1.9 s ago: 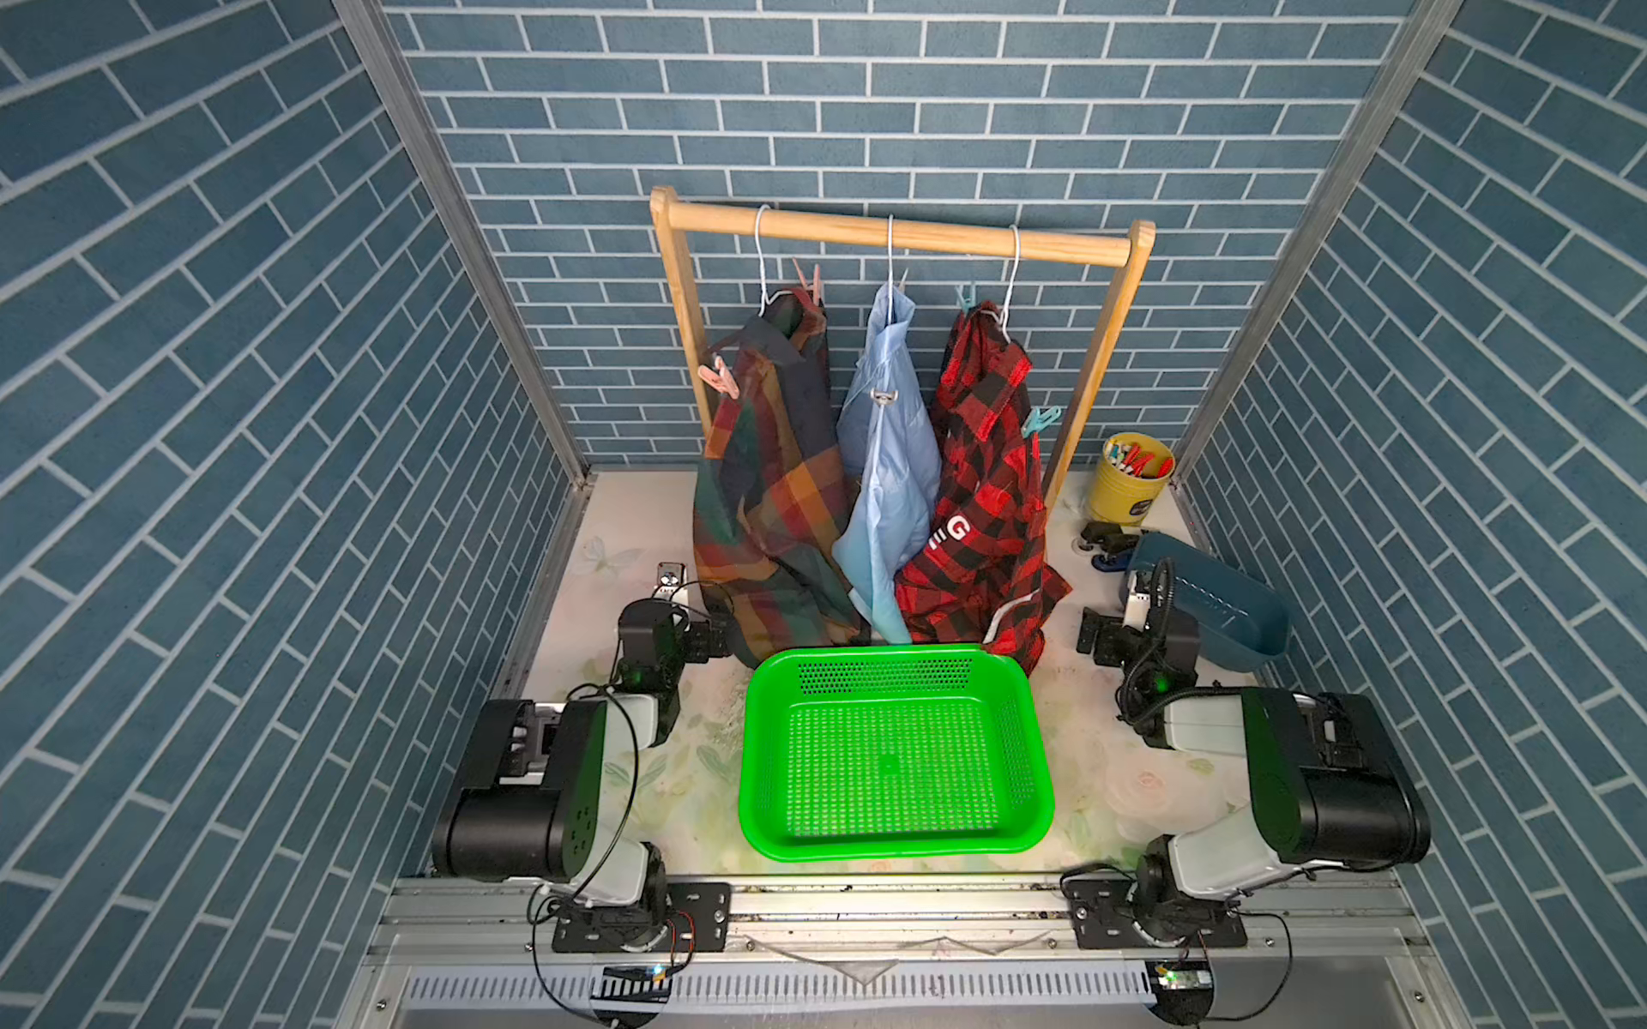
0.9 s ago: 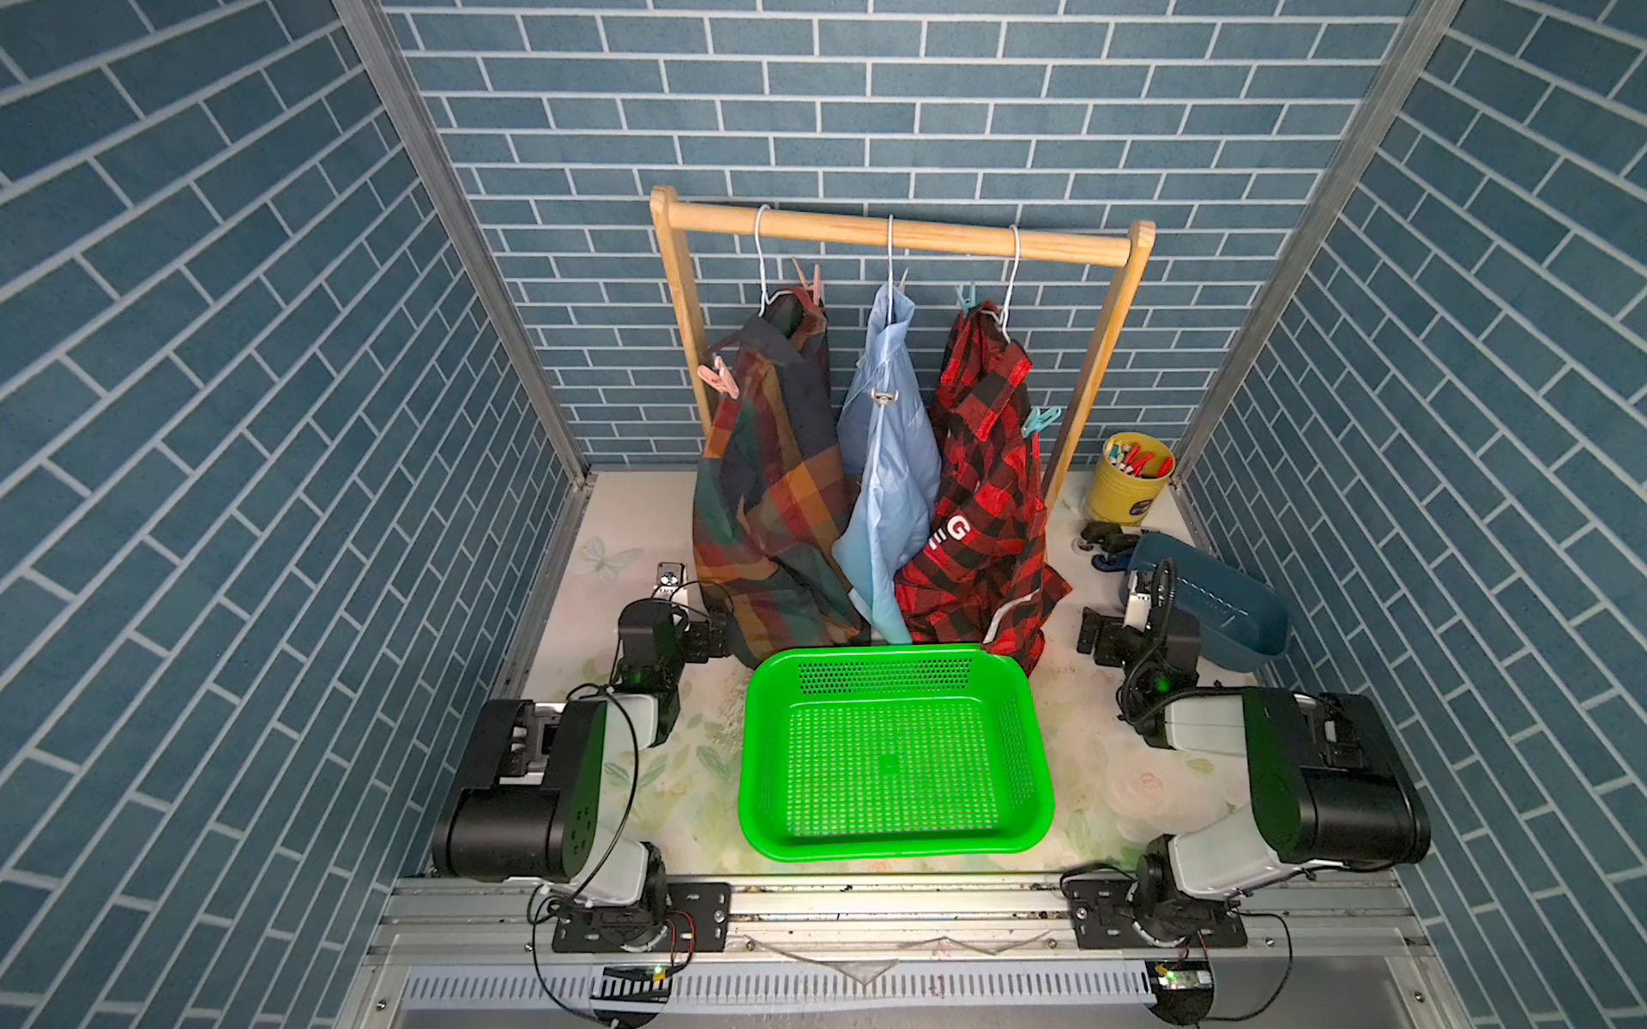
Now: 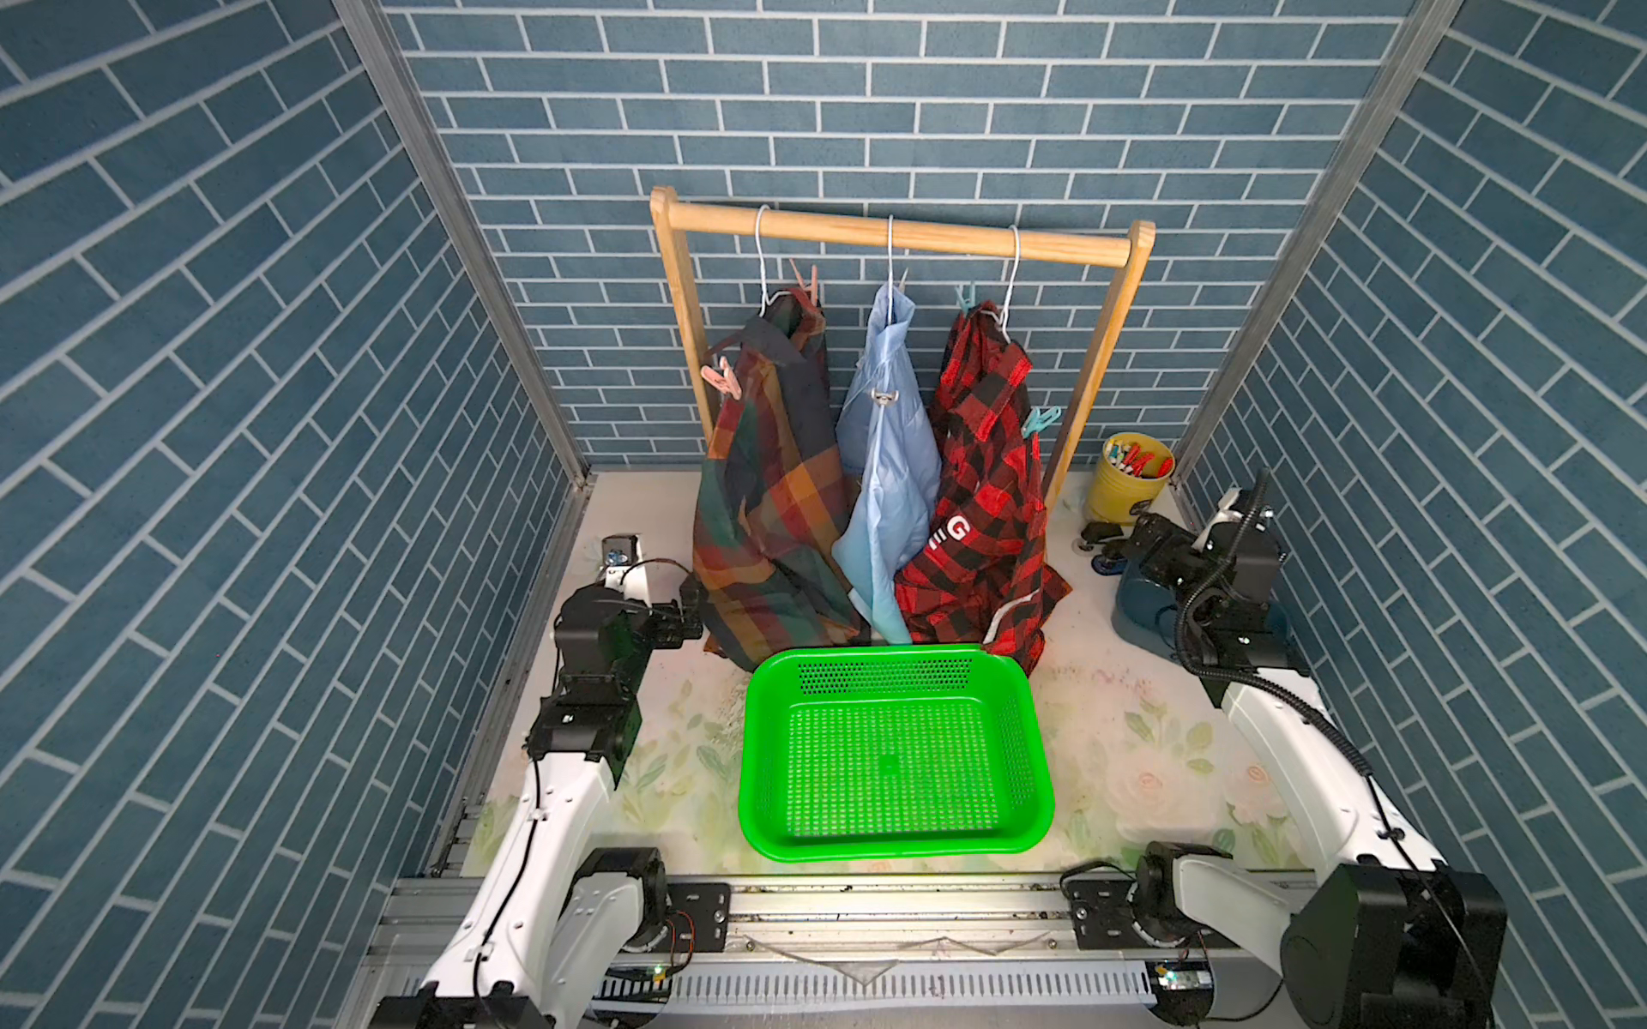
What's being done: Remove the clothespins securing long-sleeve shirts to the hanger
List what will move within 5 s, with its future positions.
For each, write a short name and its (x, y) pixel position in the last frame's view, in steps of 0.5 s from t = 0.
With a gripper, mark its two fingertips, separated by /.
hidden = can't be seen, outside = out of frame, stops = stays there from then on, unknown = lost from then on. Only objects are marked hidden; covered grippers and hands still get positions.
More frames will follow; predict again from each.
robot's left gripper: (619, 577)/(692, 577) (659, 586)/(732, 590) (744, 633)/(809, 664) (765, 654)/(827, 690) (758, 641)/(818, 692) (764, 647)/(824, 697) stops
robot's right gripper: (1142, 516)/(1200, 550) (1150, 430)/(1210, 460) (1047, 347)/(1109, 361) (982, 382)/(1043, 387) (978, 389)/(1034, 393) (982, 364)/(1037, 368) (989, 359)/(1043, 362) (989, 372)/(1033, 374) (987, 375)/(1024, 377) (997, 370)/(1034, 371) (1011, 359)/(1049, 361)

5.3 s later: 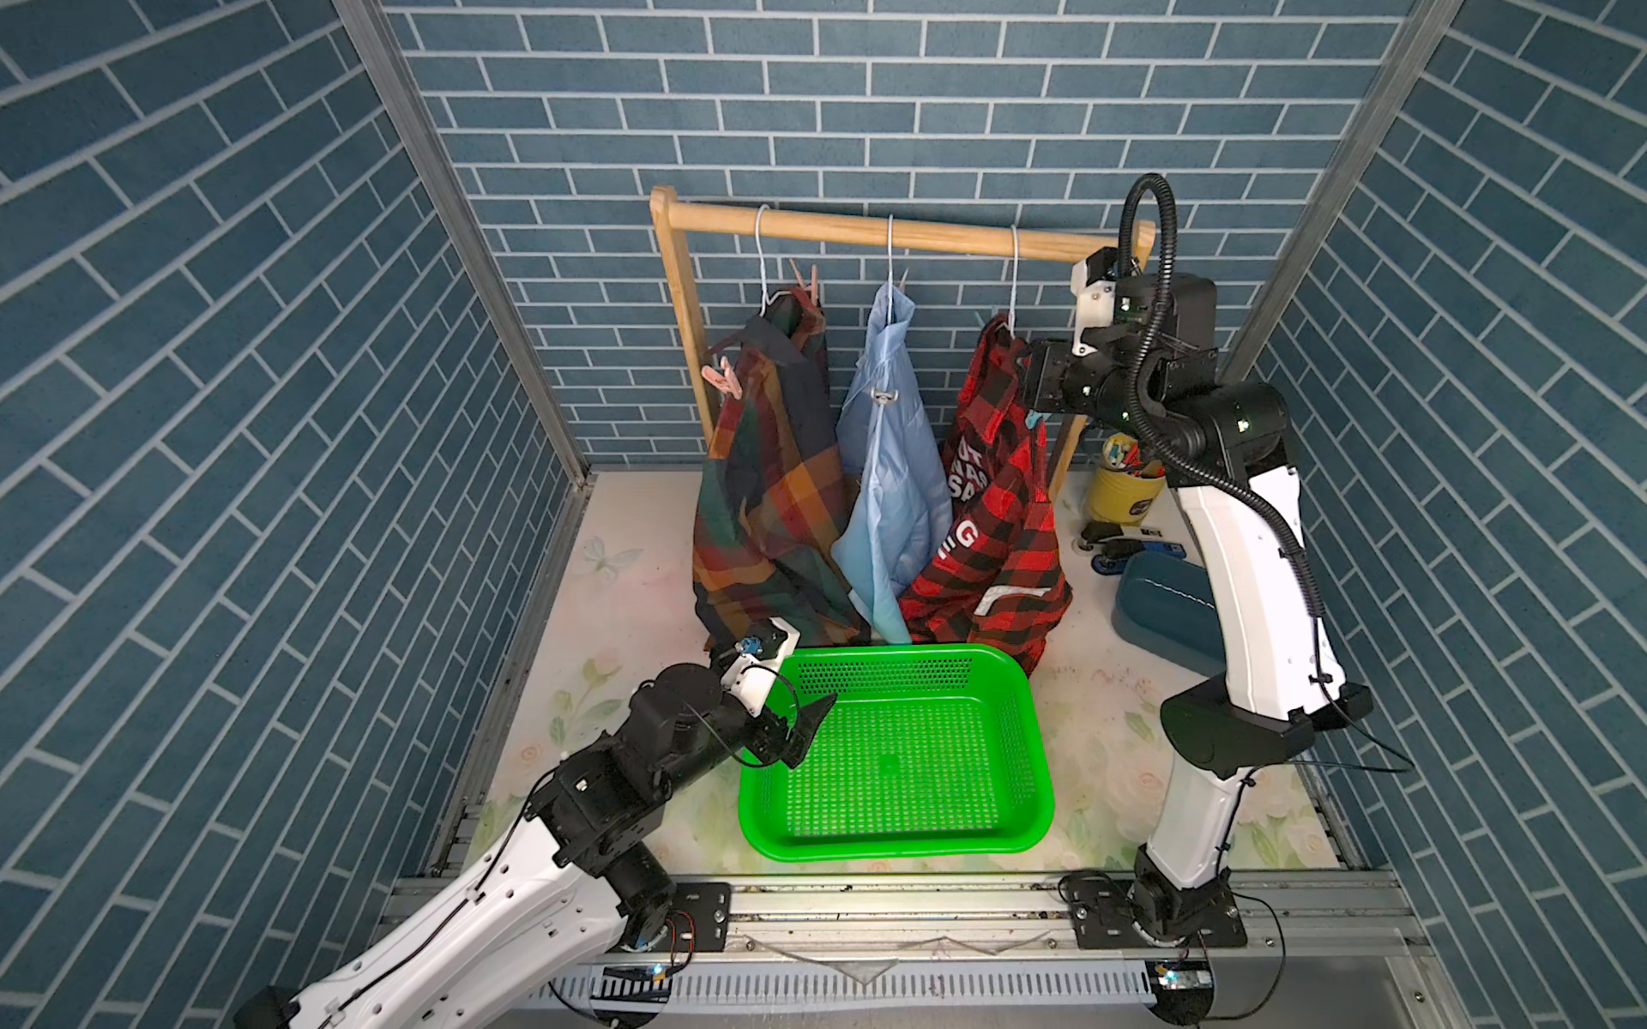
white wire hanger: (1011, 322) (1009, 321) (1006, 320) (1003, 319) (998, 319) (993, 319) (995, 319) (997, 319) (1003, 321) (1018, 311) (1038, 293)
teal clothespin: (1037, 417) (1035, 415) (1033, 413) (1028, 412) (1011, 413) (993, 414) (987, 414) (999, 414) (1010, 416) (1032, 417) (1063, 417)
robot's left gripper: (777, 649)/(835, 697) (778, 649)/(836, 698) (785, 646)/(843, 695) (971, 544)/(1041, 600) (987, 492)/(1067, 521) (900, 471)/(978, 488) (891, 472)/(968, 491) (892, 477)/(968, 498) (887, 477)/(965, 500) (853, 492)/(934, 517) (877, 510)/(953, 554)
robot's right gripper: (1014, 358)/(1052, 359) (1003, 363)/(1047, 365) (1038, 350)/(1090, 357) (1069, 384)/(1139, 404) (1079, 396)/(1145, 419) (1024, 356)/(1074, 379) (973, 347)/(1017, 368) (973, 353)/(1008, 370) (987, 354)/(990, 356) (996, 348)/(999, 349) (1019, 324)/(1022, 325)

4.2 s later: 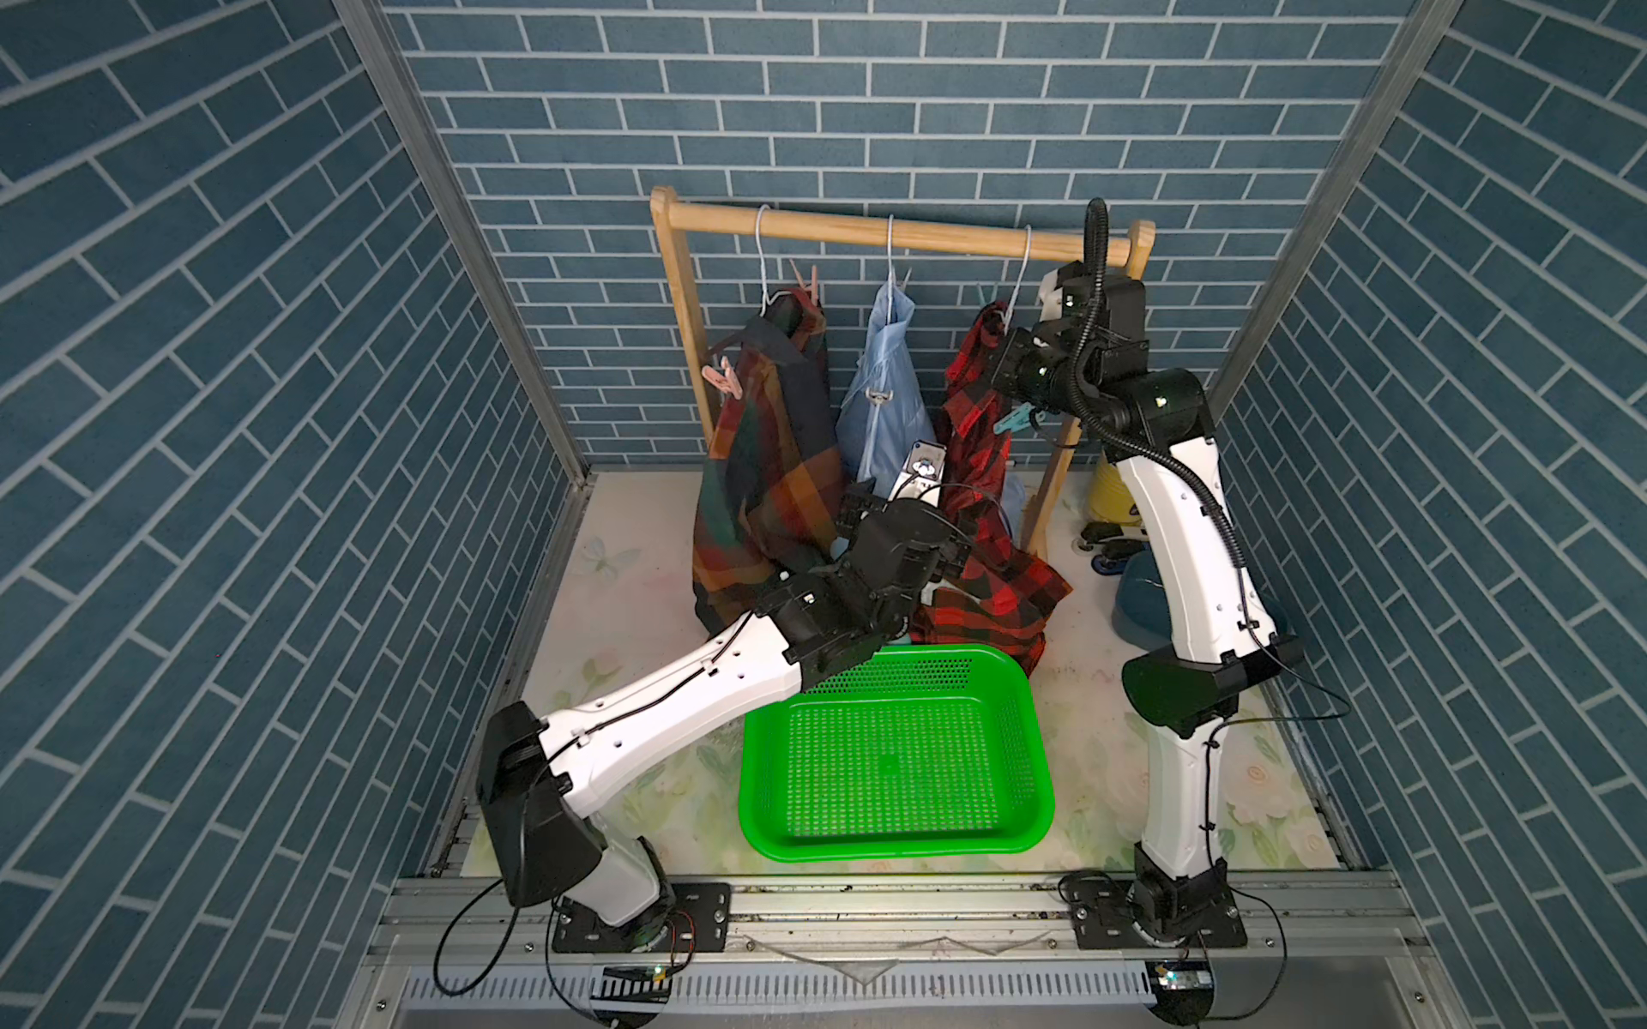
red plaid shirt: (986, 502) (996, 491) (1007, 480) (1015, 474) (1034, 484) (1057, 493) (1053, 490) (1055, 492) (1057, 494) (1027, 547) (1025, 620)
white wire hanger: (1006, 322) (1026, 304) (1046, 286) (1061, 274) (1091, 289) (1125, 322) (1133, 343) (1172, 365) (1212, 387) (1164, 438) (1132, 510)
teal clothespin: (1014, 417) (1045, 417) (1075, 417) (1096, 415) (1131, 436) (1175, 481) (1185, 507) (1228, 547) (1271, 586) (1244, 629) (1227, 687)
teal clothespin: hidden hidden hidden (998, 263) (1011, 281) (1025, 306) (1021, 292) (1026, 256) (1031, 221) (972, 290) (961, 383)
wooden clothes rack: (895, 386) (895, 386) (895, 386) (894, 388) (909, 402) (938, 421) stops
robot's left gripper: (874, 481)/(953, 505) (864, 500)/(943, 536) (873, 517)/(948, 561) (966, 649)/(1016, 726) (1064, 683)/(1118, 762) (1062, 609)/(1127, 665) (988, 519)/(1051, 557) (958, 472)/(1024, 508) (948, 524)/(1025, 578) (901, 586)/(981, 642) (887, 649)/(955, 705)
robot's right gripper: (988, 354)/(991, 355) (1009, 336)/(1012, 337) (1031, 320)/(1034, 321) (1030, 317)/(1032, 318) (1051, 321)/(1053, 322) (1110, 369)/(1111, 371) (1065, 381)/(1067, 381) (1070, 389)/(1073, 390) (1164, 420)/(1165, 418) (1123, 493)/(1124, 490) (1111, 568)/(1111, 566)

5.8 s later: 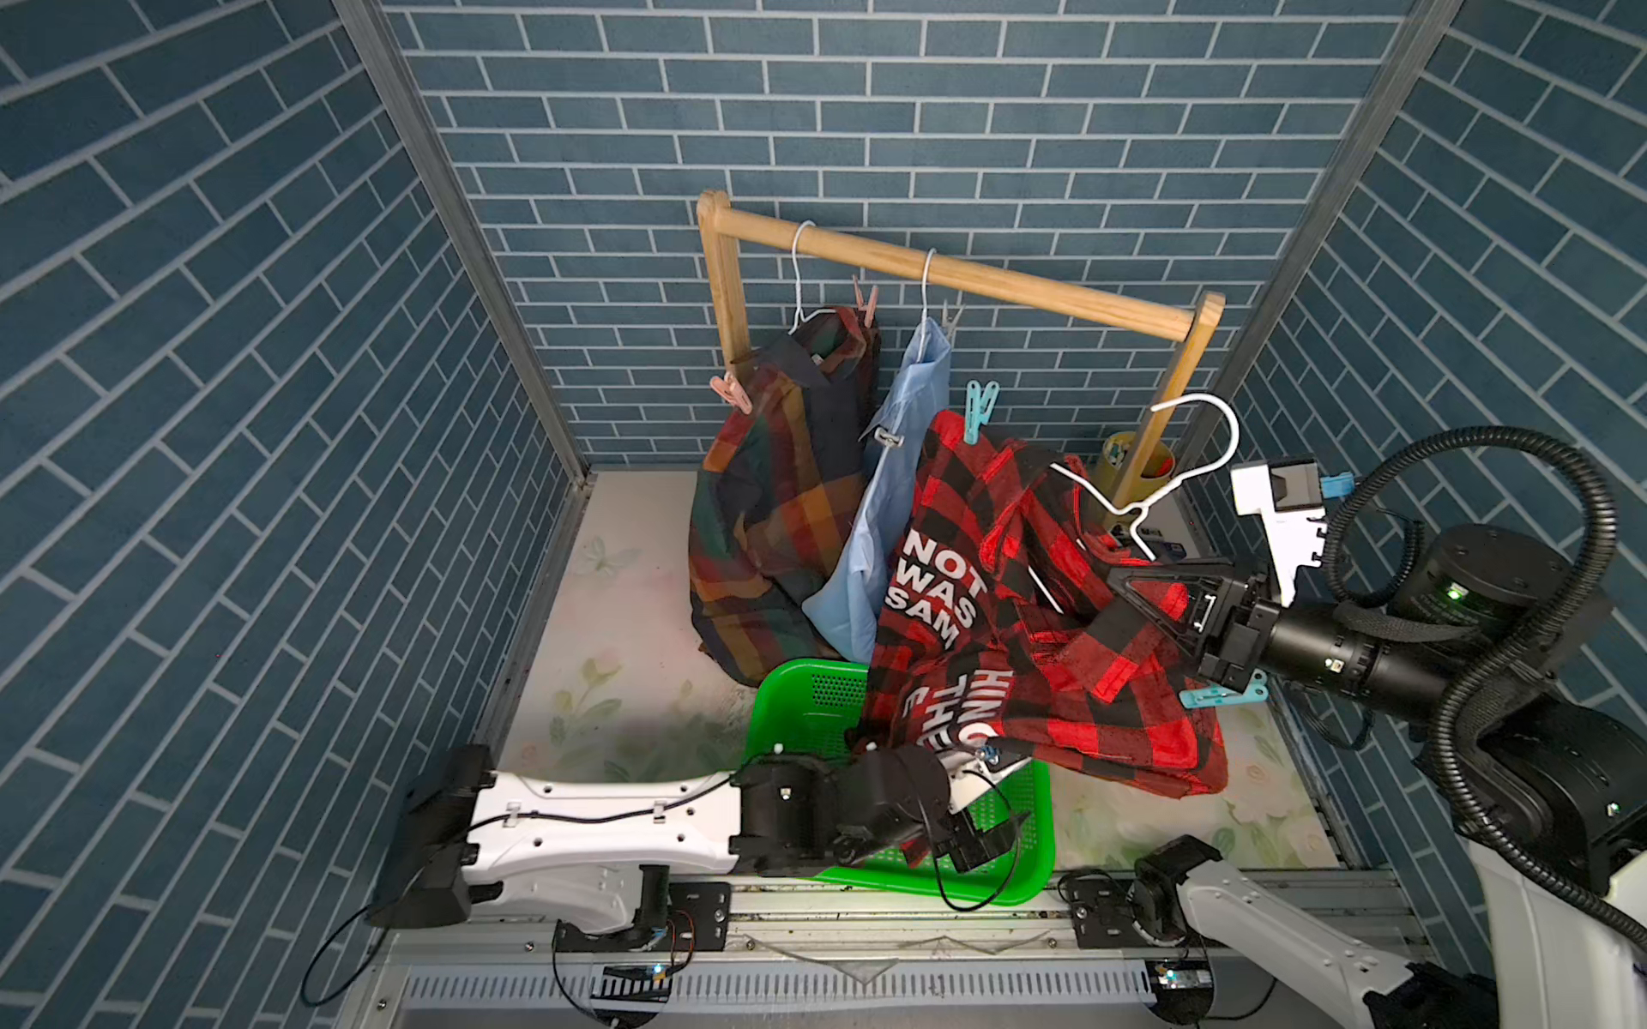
red plaid shirt: (1027, 635) (1015, 635) (996, 621) (986, 613) (995, 625) (1015, 641) (1034, 651) stops
white wire hanger: (1132, 522) (1112, 514) (1077, 484) (1064, 467) (1094, 484) (1143, 506) (1166, 511) (1166, 508) (1146, 492) (1121, 474) (1096, 455)
teal clothespin: (1222, 692) (1205, 675) (1165, 633) (1145, 613) (1180, 642) (1235, 682) (1254, 691) (1252, 688) (1238, 668) (1223, 646) (1207, 623)
teal clothespin: (978, 412) (969, 410) (953, 397) (949, 388) (955, 391) (954, 382) (968, 369) (960, 368) (932, 374) (899, 383) (867, 391)
robot's left gripper: (979, 723)/(1024, 811) (961, 746)/(990, 846) (1004, 792)/(1021, 880) (1022, 840)/(1017, 949) (914, 610)/(955, 689) (864, 422)/(924, 495) (893, 361)/(942, 439) (921, 445)/(941, 508) (905, 507)/(917, 556) (921, 552)/(935, 608) (932, 620)/(947, 661)
robot's right gripper: (1106, 569)/(1107, 568) (1092, 559)/(1093, 558) (1064, 529)/(1066, 528) (1046, 505)/(1047, 504) (1078, 534)/(1079, 533) (1118, 555)/(1118, 553) (1136, 561)/(1135, 558) (1134, 556)/(1134, 553) (1101, 525)/(1101, 523) (1098, 502)/(1098, 500) (1082, 501)/(1082, 500)

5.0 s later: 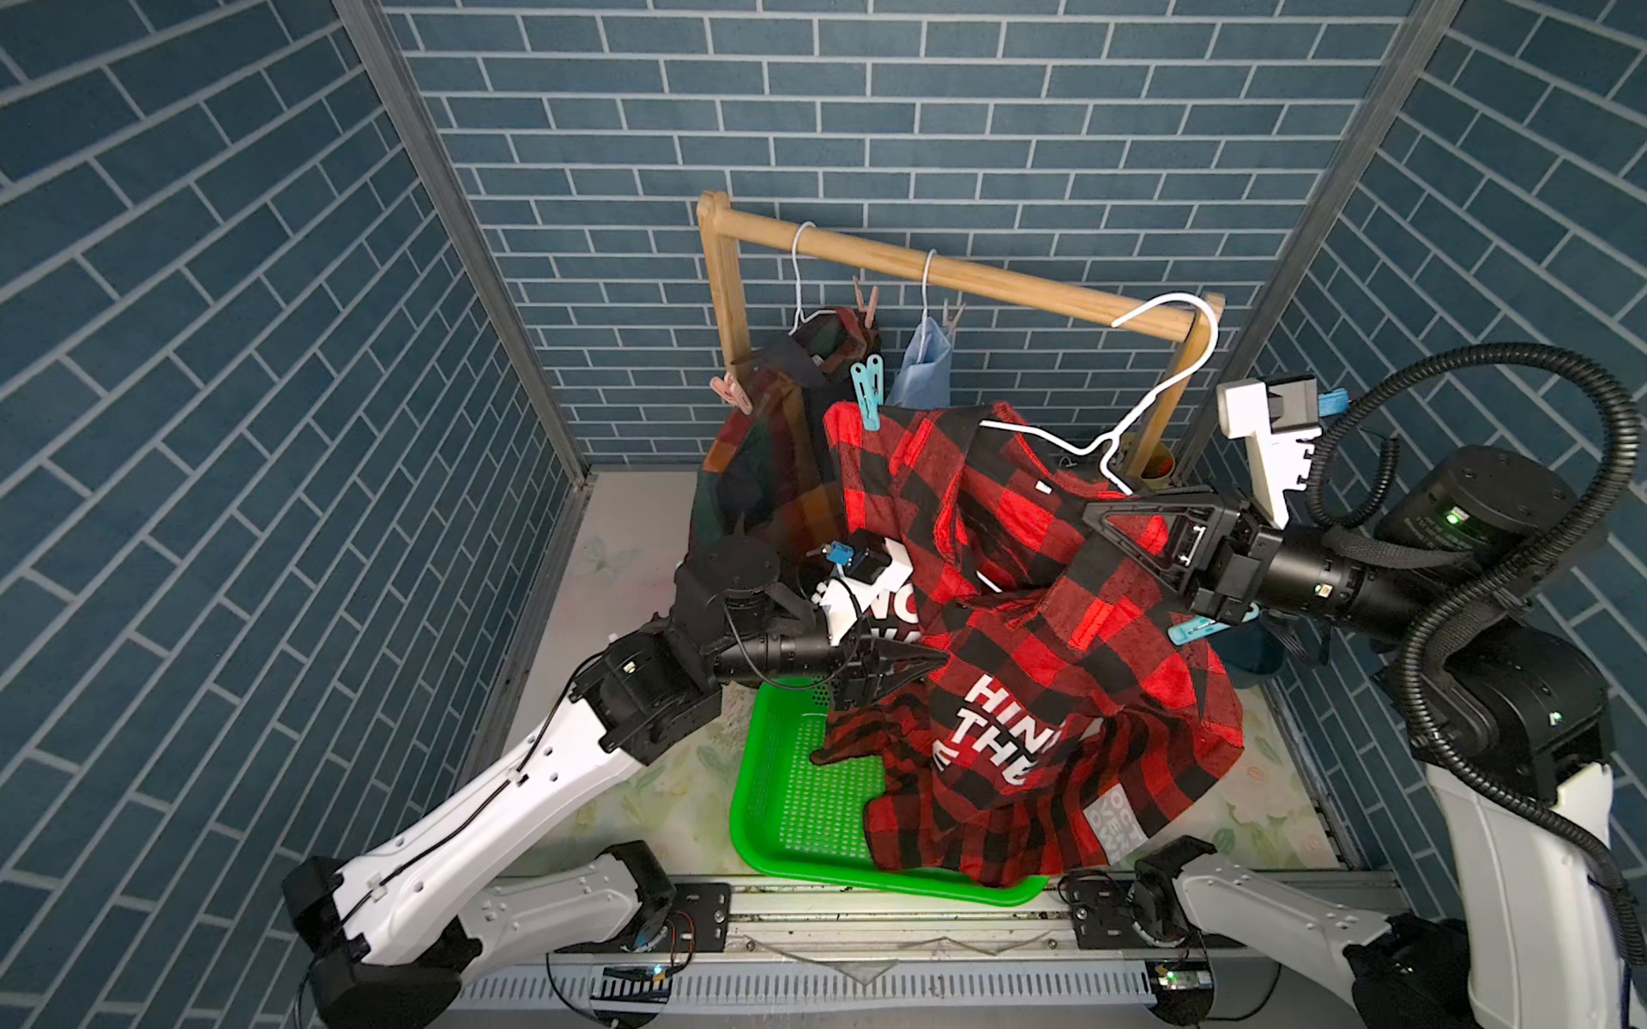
red plaid shirt: (1027, 648) (962, 658) (947, 684) (955, 719) (947, 744) (942, 757) (946, 763) (944, 764) (936, 756) (924, 751) (916, 762)
white wire hanger: (1096, 455) (1011, 467) (979, 516) (971, 578) (950, 613) (935, 635) (937, 645) (938, 646) (925, 637) (908, 640) (902, 672)
teal clothespin: (1207, 623) (1132, 607) (1100, 641) (1090, 684) (1068, 700) (1061, 713) (1071, 722) (1073, 721) (1073, 720) hidden (1015, 646)
teal clothespin: (867, 391) (801, 421) (800, 471) (829, 538) (824, 588) hidden hidden hidden (789, 675) (785, 679) hidden
robot's left gripper: (932, 621)/(947, 661) (891, 695)/(906, 733) (856, 741)/(877, 766) (831, 766)/(867, 794) (775, 696)/(836, 734) (783, 579)/(841, 629) (865, 579)/(886, 648) (897, 628)/(906, 671) (884, 658)/(885, 662) (857, 647)/(858, 651) (860, 666)/(861, 670)
robot's right gripper: (1082, 501)/(1082, 500) (1008, 500)/(1008, 499) (975, 562)/(976, 560) (982, 618)/(983, 617) (962, 648)/(963, 647) (945, 671)/(946, 670) (956, 679)/(957, 677) (957, 682)/(959, 680) (941, 677)/(958, 654) (958, 627)/(995, 594) (1007, 642)/(1050, 637)

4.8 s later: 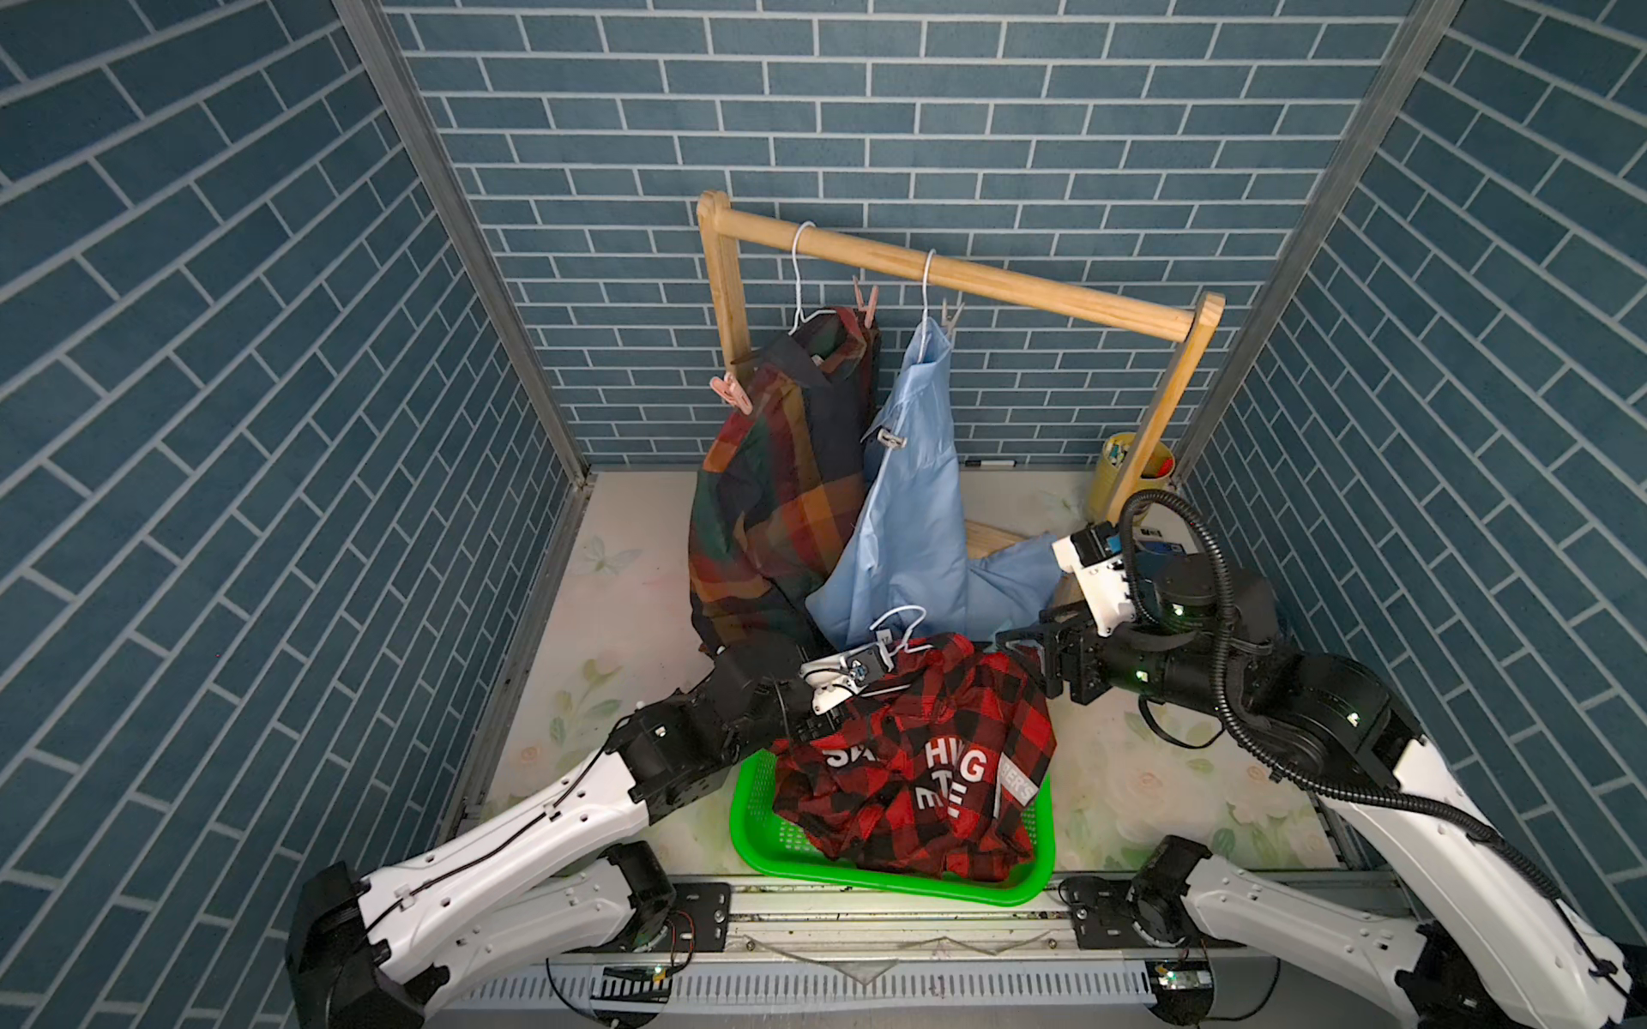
white wire hanger: (903, 664) (901, 684) (905, 696) (908, 707) stops
teal clothespin: (1019, 643) (1009, 651) (1013, 659) (1017, 666) (1014, 673) (1014, 674) (1010, 675) (1011, 678) (1017, 682) (1034, 689) (1086, 656)
robot's left gripper: (853, 661)/(855, 664) (859, 672)/(860, 676) (865, 681)/(866, 684) (871, 692)/(872, 696) (873, 697)/(874, 701) stops
robot's right gripper: (999, 636)/(1040, 617) (1019, 634)/(1054, 646) (1016, 662)/(1046, 700) (1014, 645)/(1035, 681) (1015, 651)/(1032, 680) (1018, 656)/(1029, 677) (1021, 666)/(1026, 675) (1026, 672)/(1029, 677) (1035, 678)/(1037, 682) (1052, 685)/(1054, 688) (1102, 652)/(1104, 655)

